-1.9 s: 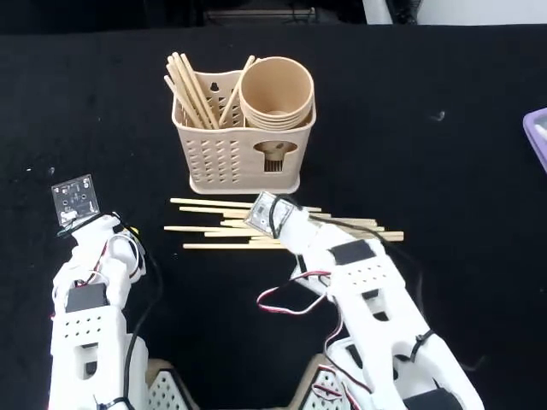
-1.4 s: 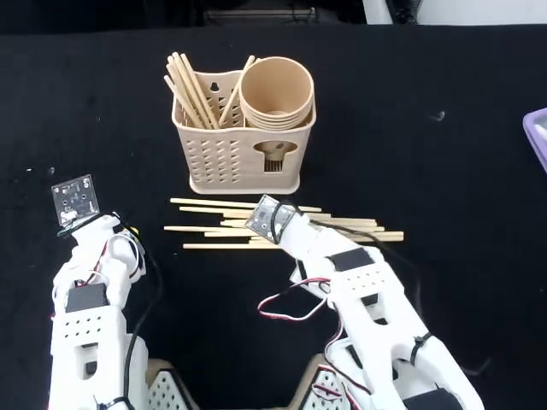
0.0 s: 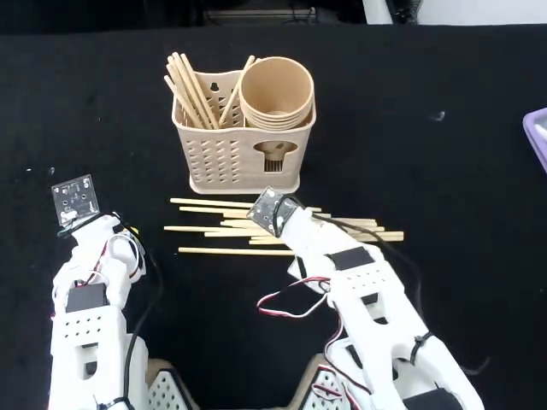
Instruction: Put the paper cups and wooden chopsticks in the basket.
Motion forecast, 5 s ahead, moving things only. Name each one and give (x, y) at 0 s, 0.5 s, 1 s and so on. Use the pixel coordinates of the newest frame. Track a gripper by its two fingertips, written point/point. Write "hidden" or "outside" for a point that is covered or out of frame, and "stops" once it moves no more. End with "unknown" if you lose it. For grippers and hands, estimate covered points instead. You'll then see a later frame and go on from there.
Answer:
wooden chopstick: (256, 252) (256, 253) (266, 238) (264, 248) (269, 254) (268, 252) (263, 243) (227, 188) (191, 90) (172, 61) (176, 62)
wooden chopstick: (281, 233) (285, 237) (279, 242) (278, 257) (277, 266) stops
wooden chopstick: (327, 236) (328, 242) (317, 253) (313, 268) (312, 274) stops
wooden chopstick: (327, 240) (327, 247) (321, 257) (319, 275) (319, 289) stops
right gripper: (300, 258)/(311, 233) (303, 258)/(311, 237) (303, 258)/(309, 245) (301, 272)/(306, 264) (303, 277)/(307, 270) (299, 272)/(303, 266) (295, 262)/(299, 256) (271, 224)/(276, 218) (218, 131)/(225, 124) (189, 98)/(197, 92) (193, 98)/(201, 93)

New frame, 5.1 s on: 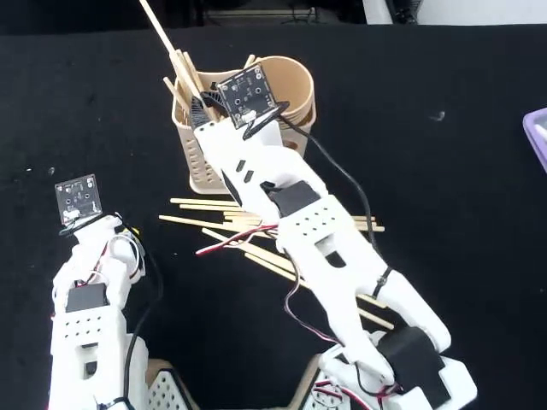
wooden chopstick: (178, 61) (233, 187) (268, 264) (270, 266) (273, 268) (273, 269) (268, 275) (261, 272) (255, 255) (248, 245) (247, 245)
wooden chopstick: (274, 262) (274, 262) (276, 262) (281, 262) (285, 262) (285, 262) (285, 269) (284, 271) (281, 261) (279, 255) (279, 254)
wooden chopstick: (312, 274) (312, 274) (312, 274) (312, 273) (312, 273) (312, 276) (311, 284) (310, 286) (310, 278) stops
right gripper: (194, 97)/(202, 92) (254, 209)/(259, 203) (292, 277)/(296, 269) (297, 280)/(302, 269) (300, 283)/(306, 269) (294, 285)/(300, 273) (291, 285)/(295, 275) (290, 280)/(293, 272) (288, 269)/(292, 262) (279, 261)/(284, 254) (275, 261)/(280, 254)

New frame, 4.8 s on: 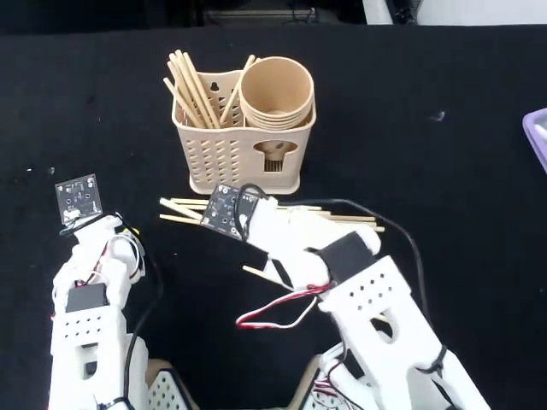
wooden chopstick: (244, 238) (251, 255) (262, 258) (273, 261) (280, 262) (279, 261) (276, 260) (276, 261) (278, 263) stops
wooden chopstick: (278, 251) (280, 259) (283, 259) (286, 260) (288, 260) stops
right gripper: (274, 255)/(279, 249) (277, 269)/(281, 262) (283, 269)/(287, 262) (289, 270)/(294, 262) (294, 270)/(298, 262) (295, 271)/(300, 259) (295, 271)/(302, 255) (296, 270)/(305, 253) (297, 276)/(308, 256) (296, 275)/(307, 252) (292, 281)/(304, 255)

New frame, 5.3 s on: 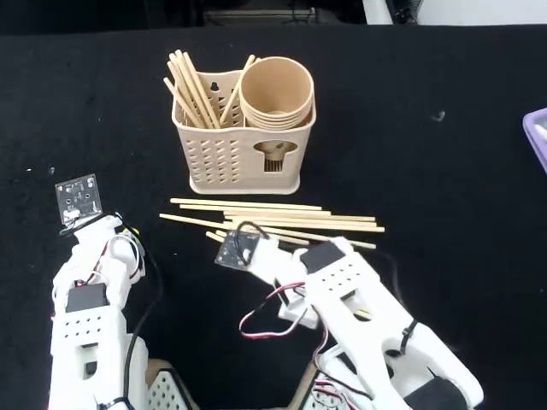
wooden chopstick: (313, 286) (313, 286) (313, 286) (314, 289) (315, 292) (313, 283) (290, 227) (245, 131) (210, 47) (195, 37) (201, 97)
wooden chopstick: (320, 296) (323, 291) (323, 291) (324, 295) (326, 301) (324, 292) (294, 234) (240, 131) (206, 43) (190, 34) (196, 97)
right gripper: (289, 299)/(303, 270) (298, 290)/(308, 264) (298, 285)/(306, 272) (299, 287)/(305, 279) (301, 292)/(305, 286) (301, 284)/(306, 277) (281, 231)/(289, 223) (236, 138)/(251, 131) (201, 59)/(219, 52) (186, 52)/(203, 44) (188, 61)/(228, 42)

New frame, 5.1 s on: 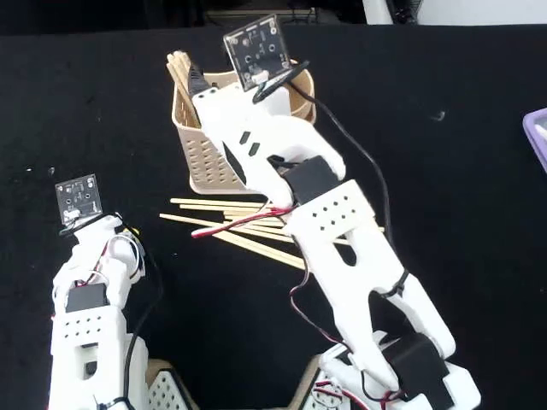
wooden chopstick: (281, 259) (281, 259) (281, 259) (281, 259) (281, 259) (281, 259) (281, 259) (277, 257) (273, 255) (268, 253) (231, 185)
wooden chopstick: (291, 258) (291, 258) (291, 258) (291, 258) (291, 258) (291, 258) (291, 258) (285, 255) (280, 252) (275, 249) (237, 179)
left gripper: (125, 232)/(118, 231) (125, 232)/(118, 231) (137, 236)/(128, 233) (177, 256)/(169, 244) (231, 277)/(231, 251) (265, 274)/(271, 246) (275, 266)/(280, 244) (268, 264)/(272, 247) (262, 261)/(263, 249) (255, 259)/(255, 251) (214, 199)/(210, 193)
right gripper: (189, 62)/(235, 41) (302, 117)/(327, 107) (362, 184)/(376, 183) (377, 224)/(386, 222) (395, 224)/(402, 223) (404, 224)/(412, 224) (407, 224)/(415, 224) (408, 222)/(416, 222) (410, 220)/(417, 220) (411, 218)/(419, 219) (407, 211)/(415, 212)

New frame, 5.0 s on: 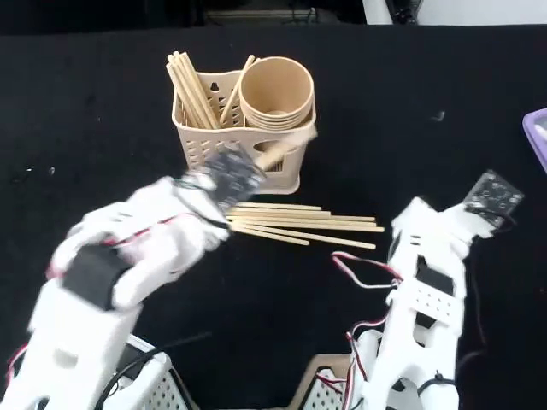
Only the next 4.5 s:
wooden chopstick: (231, 185) (133, 34) (169, 13) (191, 59) (197, 118) (197, 130) stops
wooden chopstick: (237, 179) (134, 26) (170, 9) (193, 53) (205, 107) stops
left gripper: (214, 199)/(210, 193) (151, 54)/(138, 54) (180, 14)/(168, 17) (201, 47)/(187, 50) (171, 66)/(144, 73) (123, 114)/(95, 123) (121, 165)/(101, 171) (120, 215)/(107, 218) (120, 236)/(109, 237) (120, 236)/(110, 237)
right gripper: (407, 211)/(415, 212) (389, 191)/(397, 189) (387, 189)/(395, 187) (384, 189)/(392, 187) (376, 189)/(383, 186) (372, 194)/(380, 191) (362, 204)/(371, 199) (351, 213)/(361, 206) (346, 230)/(355, 215) (344, 243)/(351, 221)

